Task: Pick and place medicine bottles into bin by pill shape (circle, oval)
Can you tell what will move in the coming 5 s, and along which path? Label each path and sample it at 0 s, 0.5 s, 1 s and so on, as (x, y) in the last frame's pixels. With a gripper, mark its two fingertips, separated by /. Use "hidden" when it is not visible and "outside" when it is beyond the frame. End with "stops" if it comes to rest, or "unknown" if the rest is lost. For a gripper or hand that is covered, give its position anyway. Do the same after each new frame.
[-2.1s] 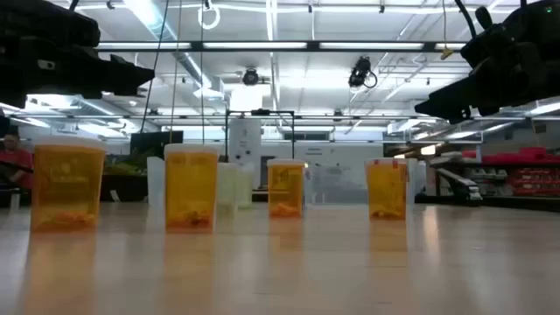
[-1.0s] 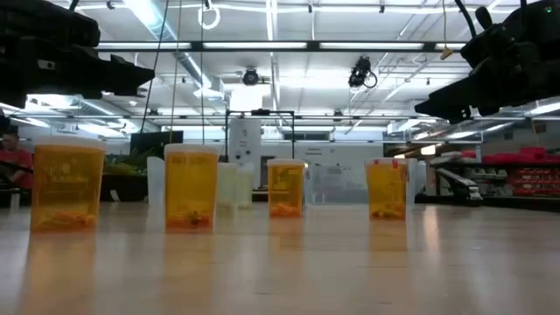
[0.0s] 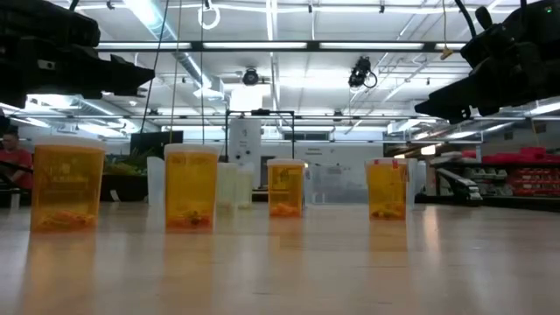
robot's right gripper: (428, 99)/(414, 111) (419, 104)/(411, 112) (414, 112)/(410, 116) (411, 87)/(407, 101) (412, 79)/(403, 101) (405, 109)/(399, 128) (379, 117)/(378, 131) (356, 137)/(360, 145) (355, 150)/(358, 153) (368, 172)/(371, 172) (385, 175)/(386, 175)

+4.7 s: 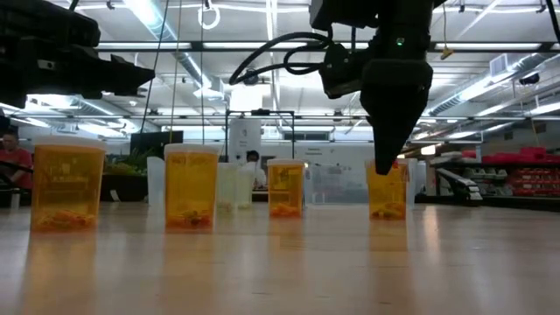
amber pill bottle with white cap: (387, 189) (388, 189) (380, 165) (372, 154) (370, 151) (384, 175) (382, 182) (380, 183) (381, 184) stops
robot's right gripper: (381, 174)/(383, 174) (388, 175)/(388, 175) (378, 152)/(381, 154) (361, 127)/(366, 129) (366, 141)/(374, 141) (380, 169)/(388, 167) (373, 174)/(383, 173) (373, 174)/(384, 173) (374, 174)/(387, 173) (363, 161)/(376, 162) (330, 135)/(342, 139)

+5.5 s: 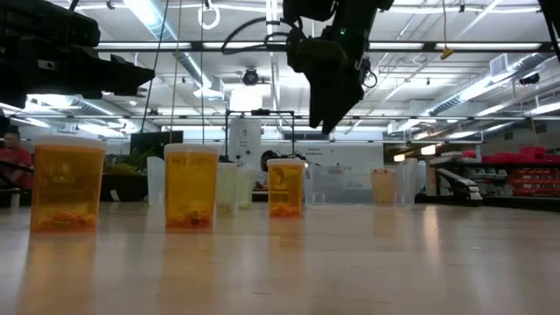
amber pill bottle with white cap: (285, 188) (285, 188) (285, 188) (285, 188) (292, 179) (298, 169) (304, 160) (315, 145) (326, 131) (333, 145) (338, 165)
robot's right gripper: (311, 127)/(324, 135) (274, 125)/(287, 134) (264, 136)/(270, 142) (265, 153)/(270, 157) (280, 183)/(283, 181) (281, 185)/(284, 183) (301, 158)/(302, 157) (319, 136)/(321, 136) (322, 117)/(327, 117) (329, 168)/(336, 167) (336, 186)/(344, 184)

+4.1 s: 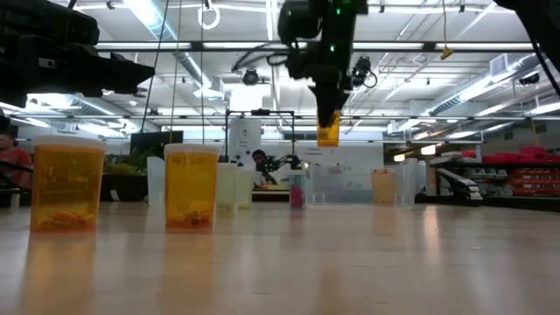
amber pill bottle with white cap: (328, 128) (334, 149) (339, 170) (344, 186) stops
amber pill bottle with white cap: (191, 188) (191, 188) (191, 188) (191, 188) (191, 188) (191, 188) (191, 188) (195, 181) (203, 168) (210, 156) (259, 106)
robot's right gripper: (322, 128)/(328, 128) (332, 173)/(339, 172) (335, 186)/(343, 184) (328, 154)/(338, 155) (294, 121)/(303, 127) (230, 106)/(241, 115) (172, 108)/(185, 121) (163, 127)/(176, 137) (174, 164)/(187, 165) (191, 156)/(200, 157) (247, 89)/(253, 90)

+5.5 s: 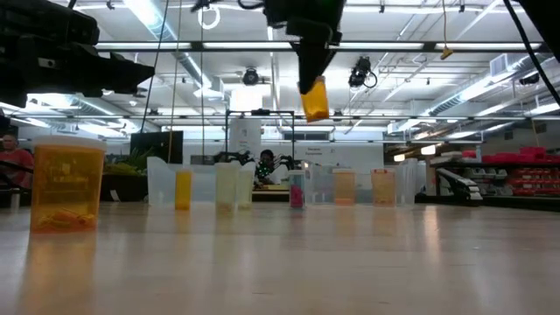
amber pill bottle with white cap: (314, 99) (333, 132) (330, 146) (336, 161) (351, 180) (354, 187) stops
robot's left gripper: (154, 72)/(143, 69) (155, 72)/(142, 69) (154, 72)/(142, 69) (154, 72)/(143, 69) (155, 72)/(142, 69) (155, 72)/(142, 69) (154, 72)/(143, 69) (154, 72)/(143, 70) (155, 72)/(142, 69) (155, 53)/(142, 45) (165, 59)/(160, 49)
robot's right gripper: (304, 93)/(310, 91) (327, 129)/(336, 128) (318, 138)/(328, 139) (323, 151)/(332, 151) (342, 174)/(352, 173) (336, 160)/(347, 161) (307, 117)/(319, 121) (315, 117)/(321, 118) (335, 103)/(336, 105) (368, 70)/(365, 77) (398, 55)/(390, 63)

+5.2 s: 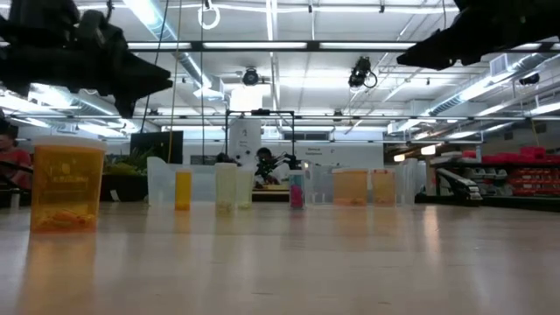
slim amber pill bottle: (183, 189) (183, 189) (183, 189) (183, 189) (183, 189) (183, 189) (183, 189) (186, 184) (201, 162) (224, 143) hidden
robot's left gripper: (173, 85)/(171, 76) (183, 119)/(182, 111) (183, 144)/(182, 142) (187, 148)/(183, 145) (194, 164)/(189, 164) (186, 183)/(182, 184) (185, 191)/(183, 192) (185, 190)/(183, 191) (206, 159)/(206, 159) (226, 147)/(227, 147) (223, 185)/(225, 186)

